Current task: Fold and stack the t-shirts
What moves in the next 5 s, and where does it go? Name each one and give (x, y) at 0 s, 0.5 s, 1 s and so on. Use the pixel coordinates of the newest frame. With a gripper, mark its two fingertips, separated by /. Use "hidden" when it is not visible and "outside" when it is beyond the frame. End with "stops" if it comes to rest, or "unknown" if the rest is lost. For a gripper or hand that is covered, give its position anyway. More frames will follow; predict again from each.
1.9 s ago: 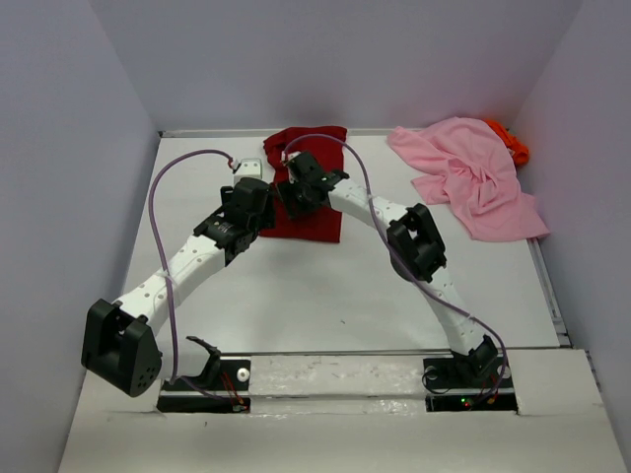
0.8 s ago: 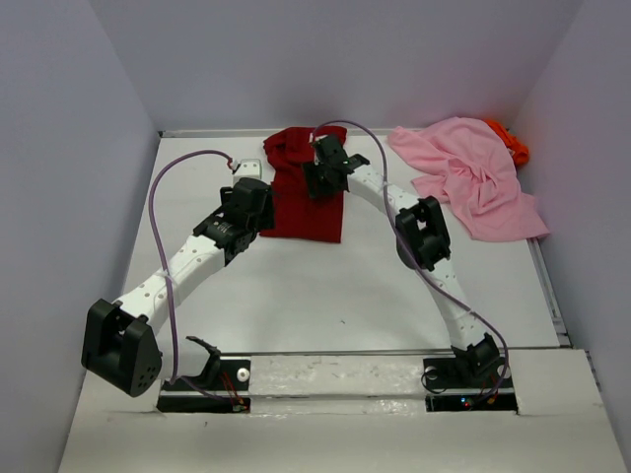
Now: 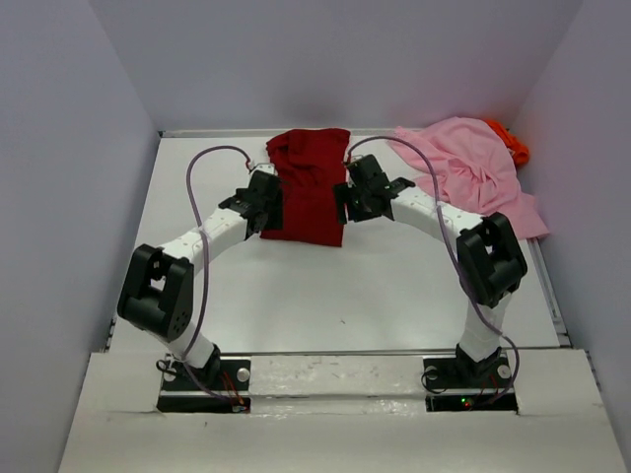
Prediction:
dark red t-shirt: (307, 187) (307, 187) (307, 187) (307, 187) (307, 187) (307, 188) (312, 191) (319, 196) (324, 200) stops
robot's left gripper: (251, 221)/(274, 221) (250, 218)/(271, 217) (250, 227)/(271, 227) (251, 232)/(270, 232) (263, 230)/(263, 230) (263, 230)/(263, 230) (285, 243)/(285, 243) (292, 252)/(292, 252) stops
robot's right gripper: (338, 220)/(358, 216) (335, 238)/(354, 234) (326, 237)/(345, 233) (323, 238)/(342, 233) (332, 236)/(332, 236) (333, 238)/(333, 238) (351, 248)/(351, 248) (353, 252)/(374, 249) (362, 271)/(383, 268) (356, 266)/(376, 264) (346, 255)/(365, 253)

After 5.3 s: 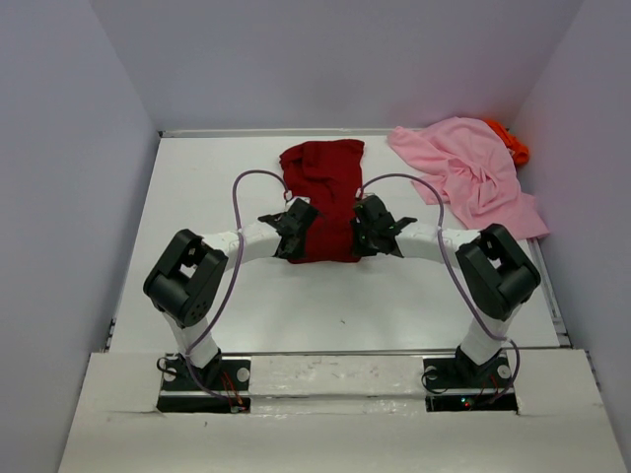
dark red t-shirt: (324, 200) (328, 208) (329, 210) (326, 204) (328, 202) (330, 198) (330, 190) stops
robot's left gripper: (293, 256)/(293, 256) (288, 254)/(288, 254) (283, 241)/(283, 241) (279, 201)/(279, 201) (281, 186)/(281, 186) (286, 186)/(286, 186) (290, 168)/(290, 168) (284, 177)/(291, 177) (286, 178)/(294, 178) (309, 193)/(316, 193) (308, 208)/(314, 208)
robot's right gripper: (352, 253)/(352, 253) (362, 251)/(362, 251) (370, 240)/(370, 240) (357, 205)/(357, 205) (360, 186)/(360, 186) (358, 187)/(358, 187) (360, 173)/(360, 173) (354, 179)/(374, 179) (357, 183)/(378, 183) (341, 195)/(361, 194) (340, 204)/(359, 203)

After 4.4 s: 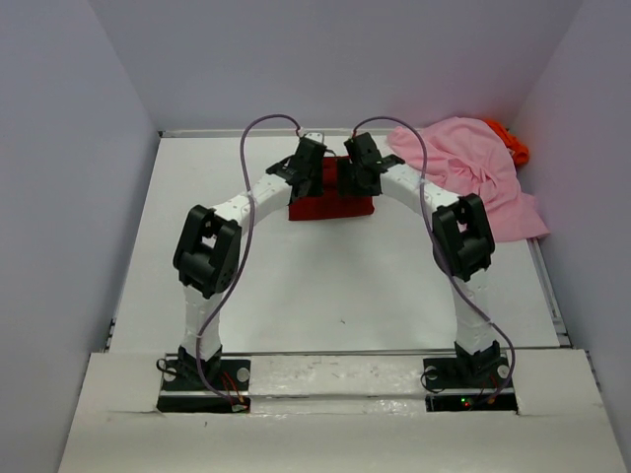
dark red t-shirt: (330, 188) (331, 188) (335, 197) (339, 225) (334, 237) (326, 235) (331, 236) stops
robot's left gripper: (308, 189)/(315, 189) (308, 208)/(314, 208) (309, 214)/(314, 215) (311, 251)/(317, 252) (315, 260)/(320, 261) (313, 263)/(317, 264) (296, 264)/(302, 265) (303, 232)/(311, 232) (300, 229)/(308, 229) (296, 227)/(304, 227) (293, 231)/(301, 231)
robot's right gripper: (343, 194)/(363, 193) (341, 204)/(360, 202) (344, 215)/(363, 214) (349, 253)/(368, 251) (337, 254)/(357, 250) (337, 245)/(357, 241) (359, 248)/(380, 244) (348, 225)/(370, 222) (328, 244)/(348, 238) (318, 240)/(339, 234) (314, 231)/(334, 225)

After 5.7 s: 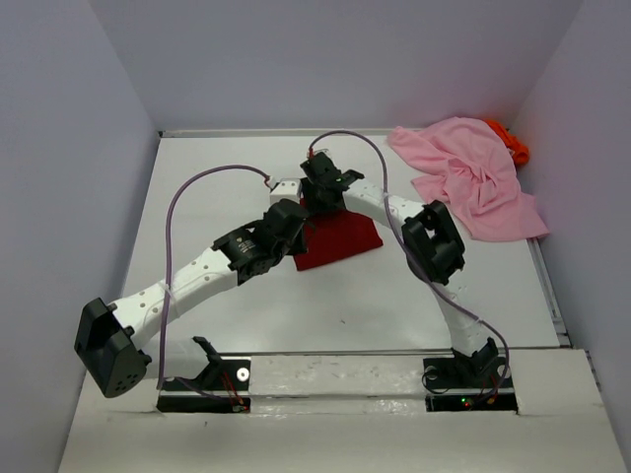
robot's right gripper: (315, 208)/(335, 203) (313, 184)/(334, 179) (321, 187)/(342, 182) (335, 209)/(356, 205) (325, 202)/(345, 197) (320, 203)/(340, 199) (320, 200)/(340, 195) (309, 196)/(329, 191) (292, 203)/(312, 197) (288, 212)/(307, 205) (308, 214)/(328, 207)

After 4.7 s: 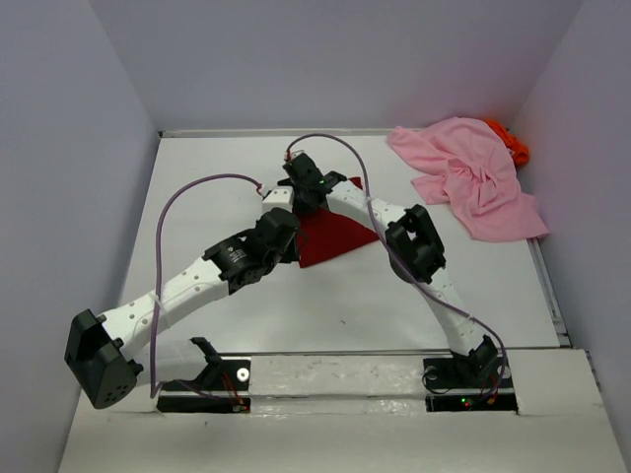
robot's left gripper: (287, 243)/(296, 243) (283, 240)/(291, 240) (286, 241)/(294, 241) (272, 237)/(279, 237) (277, 241)/(285, 241) (277, 240)/(284, 240) (274, 239)/(282, 239) (275, 239)/(283, 239) (273, 237)/(280, 237) (273, 247)/(280, 247) (283, 257)/(291, 255)
robot's right gripper: (292, 211)/(311, 204) (320, 224)/(341, 216) (321, 237)/(341, 230) (327, 235)/(348, 229) (332, 231)/(353, 225) (317, 243)/(337, 235) (318, 263)/(337, 252) (309, 270)/(327, 258) (310, 263)/(319, 256) (316, 259)/(316, 259) (319, 259)/(319, 259)

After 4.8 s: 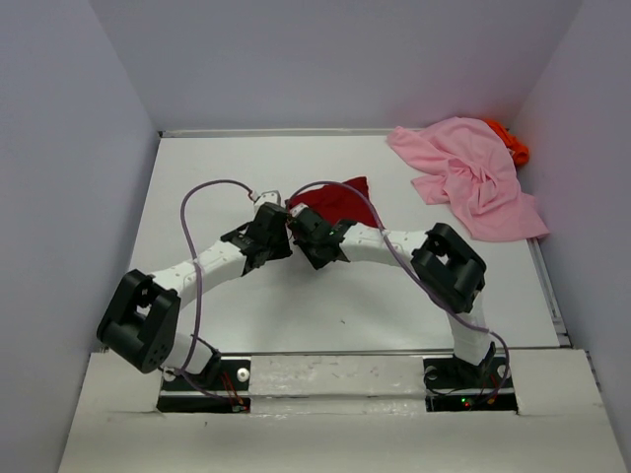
dark red t-shirt: (335, 219) (335, 219) (334, 220) (334, 220) (334, 220) (334, 220) (330, 219) (316, 214) (284, 203) (258, 191) (223, 173)
robot's left gripper: (279, 249)/(287, 248) (279, 261)/(287, 257) (291, 249)/(298, 245) (294, 243)/(304, 236) (290, 249)/(308, 238) (296, 239)/(313, 228) (305, 236)/(305, 236) (284, 214)/(284, 214) (252, 205)/(252, 205) (223, 178)/(223, 178) (194, 170)/(194, 170)
robot's right gripper: (318, 260)/(318, 260) (319, 256)/(319, 256) (321, 257)/(321, 257) (322, 257)/(322, 257) (322, 257)/(322, 257) (321, 258)/(321, 258) (321, 259)/(323, 257) (314, 261)/(338, 245) (316, 261)/(340, 245) (322, 267)/(346, 251) (321, 272)/(345, 257)

